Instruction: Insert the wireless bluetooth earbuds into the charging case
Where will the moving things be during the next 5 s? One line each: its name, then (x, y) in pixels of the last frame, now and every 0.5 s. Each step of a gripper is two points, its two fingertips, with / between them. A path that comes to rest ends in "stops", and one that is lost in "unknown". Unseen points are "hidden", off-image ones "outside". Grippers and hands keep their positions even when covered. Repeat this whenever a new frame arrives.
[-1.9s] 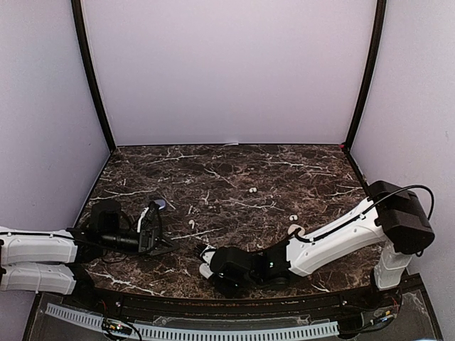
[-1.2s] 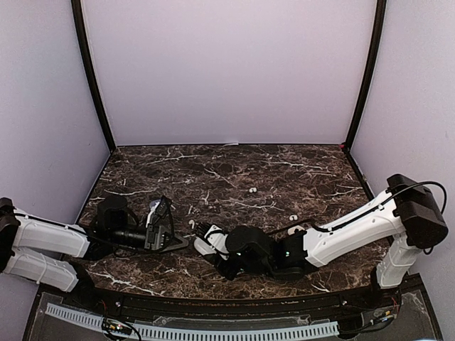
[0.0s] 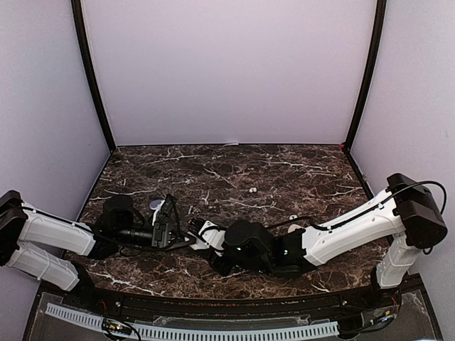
robot's right gripper: (196, 250)/(204, 239) (195, 250)/(202, 239) (195, 258)/(206, 238) (212, 241)/(221, 225) (207, 245)/(210, 234) (200, 244)/(202, 233) (204, 236)/(207, 228) (219, 223)/(224, 215) (209, 239)/(210, 228) (202, 249)/(202, 236) (204, 245)/(204, 239)

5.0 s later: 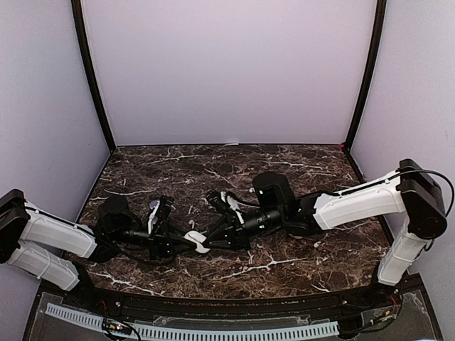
robot's right gripper: (204, 244)/(205, 238) (205, 241)/(205, 236) (208, 236)/(209, 232) (210, 236)/(211, 229) (206, 240)/(208, 231) (205, 247)/(206, 234) (202, 254)/(202, 245) stops

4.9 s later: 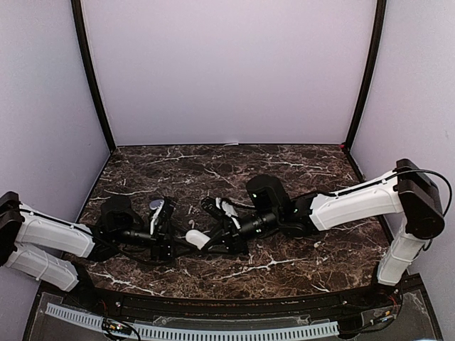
robot's right gripper: (203, 251)/(203, 245) (203, 251)/(203, 245) (203, 251)/(203, 245) (203, 251)/(203, 245) (203, 250)/(203, 244) (203, 250)/(203, 244) (203, 250)/(203, 244) (202, 251)/(203, 241) (203, 244)/(204, 234) (211, 232)/(213, 224) (221, 222)/(225, 214)

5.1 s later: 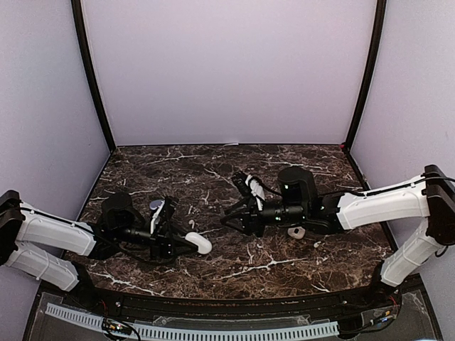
white charging case: (199, 243) (198, 241) (201, 241) (203, 242) (204, 243) (204, 244) (205, 245) (206, 245) stops
robot's left gripper: (198, 242)/(196, 249) (198, 240)/(197, 247) (200, 239)/(199, 246) (203, 240)/(202, 247) (205, 241)/(203, 248) (205, 242)/(203, 249) (206, 244)/(204, 252) stops
robot's right gripper: (221, 221)/(226, 213) (218, 227)/(223, 216) (219, 236)/(223, 223) (219, 241)/(222, 228) (218, 246)/(221, 233) (215, 252)/(215, 240) (210, 250)/(211, 239) (210, 247)/(210, 239) (211, 244)/(212, 238) (215, 237)/(217, 231) (215, 237)/(217, 231)

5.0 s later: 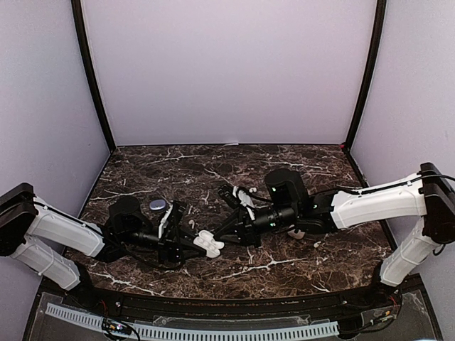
white charging case: (208, 244) (208, 244) (210, 244) (209, 244) (210, 244) (209, 240) (201, 231) (192, 218) (185, 210) stops
robot's left gripper: (207, 246)/(205, 253) (207, 245)/(205, 253) (209, 245)/(207, 252) (209, 246)/(207, 253) (209, 245)/(207, 252) (208, 241)/(207, 248) (198, 231)/(198, 237) (189, 220)/(190, 225) (183, 212)/(184, 216) stops
robot's right gripper: (215, 237)/(217, 231) (216, 238)/(218, 230) (217, 241)/(220, 228) (220, 246)/(225, 223) (229, 236)/(237, 211) (262, 217)/(279, 208) (298, 218)/(311, 218) (299, 206)/(310, 206) (271, 197)/(279, 197) (254, 191)/(262, 190) (253, 188)/(260, 187)

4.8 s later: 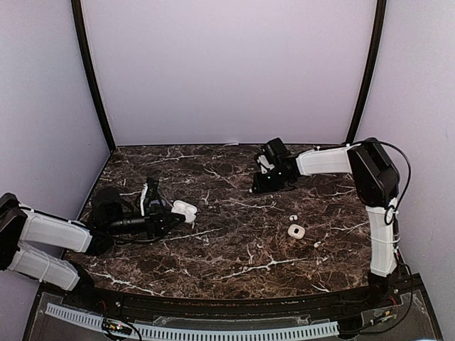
white charging case: (183, 212) (183, 210) (183, 212) (183, 213) (183, 213) (183, 214) (183, 214) (189, 214) (197, 213) (205, 215) (208, 218)
white earbud: (253, 190) (253, 190) (253, 190) (252, 191) (252, 192) (252, 194) (252, 194) (245, 190) (235, 186) (222, 198) (210, 209)
robot's left gripper: (182, 214)/(184, 218) (181, 213)/(183, 217) (181, 214)/(183, 218) (181, 216)/(183, 220) (181, 216)/(183, 220) (181, 216)/(183, 220) (181, 216)/(183, 220) (183, 218)/(183, 223) (195, 214)/(195, 221) (204, 217)/(202, 225) (207, 219)/(205, 227)
robot's right gripper: (253, 189)/(261, 188) (252, 188)/(259, 187) (251, 190)/(257, 190) (249, 193)/(255, 192) (249, 193)/(255, 192) (249, 191)/(255, 190) (252, 191)/(253, 191) (246, 187)/(247, 187) (237, 183)/(237, 183) (224, 199)/(224, 199) (212, 208)/(212, 207)

